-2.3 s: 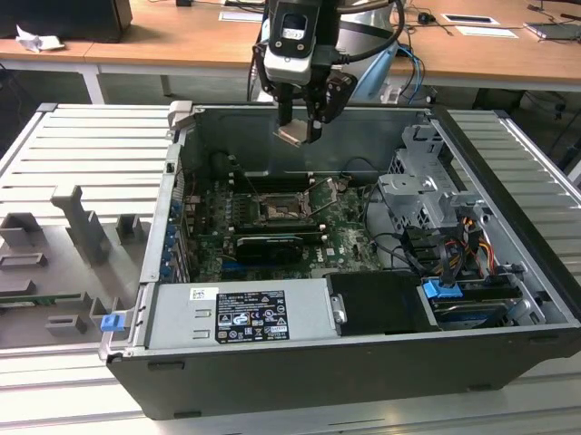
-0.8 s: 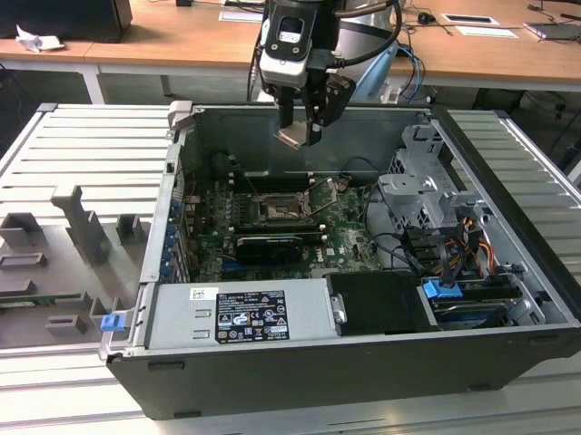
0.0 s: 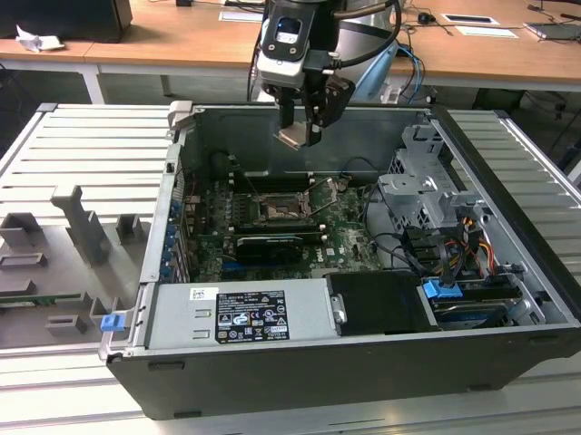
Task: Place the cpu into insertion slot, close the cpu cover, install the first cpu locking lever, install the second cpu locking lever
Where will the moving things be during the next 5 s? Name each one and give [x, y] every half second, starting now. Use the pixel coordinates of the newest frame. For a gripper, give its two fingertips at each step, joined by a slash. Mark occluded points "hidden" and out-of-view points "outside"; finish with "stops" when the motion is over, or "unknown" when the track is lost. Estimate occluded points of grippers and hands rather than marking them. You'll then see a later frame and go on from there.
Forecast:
gripper: [310, 147]/[288, 132] [310, 147]/[288, 132] [310, 148]/[289, 132] [310, 148]/[289, 132] [310, 149]/[290, 132] [310, 150]/[291, 133] [309, 152]/[294, 134] [308, 153]/[296, 135] [307, 155]/[298, 136] stops

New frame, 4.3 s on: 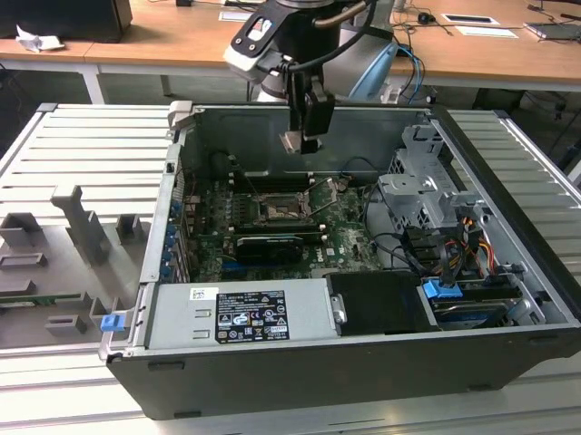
silver square CPU: [300, 140] [300, 142] [300, 144] [300, 145] [300, 147] [300, 148] [300, 150] [300, 151] [300, 155] [300, 158] [300, 161]
gripper: [307, 155]/[298, 136] [307, 157]/[298, 138] [307, 159]/[298, 139] [306, 159]/[298, 140] [305, 161]/[299, 142] [305, 163]/[299, 143] [305, 164]/[299, 145] [305, 165]/[299, 146] [304, 167]/[301, 147] [303, 171]/[300, 151] [302, 176]/[299, 156]

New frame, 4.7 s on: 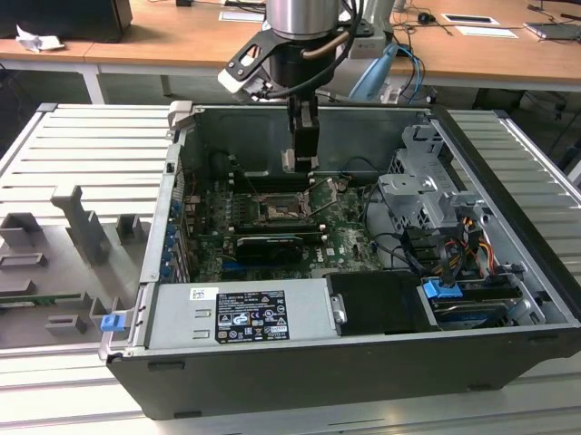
silver square CPU: [300, 160] [300, 161] [300, 163] [299, 165] [299, 167] [298, 172] [297, 177] [297, 181] [296, 184] stops
gripper: [302, 173]/[300, 154] [302, 177]/[299, 157] [302, 178]/[299, 158] [302, 180]/[299, 160] [301, 183]/[298, 163] [301, 187]/[298, 167] [300, 193]/[296, 174] [299, 196]/[296, 177] stops

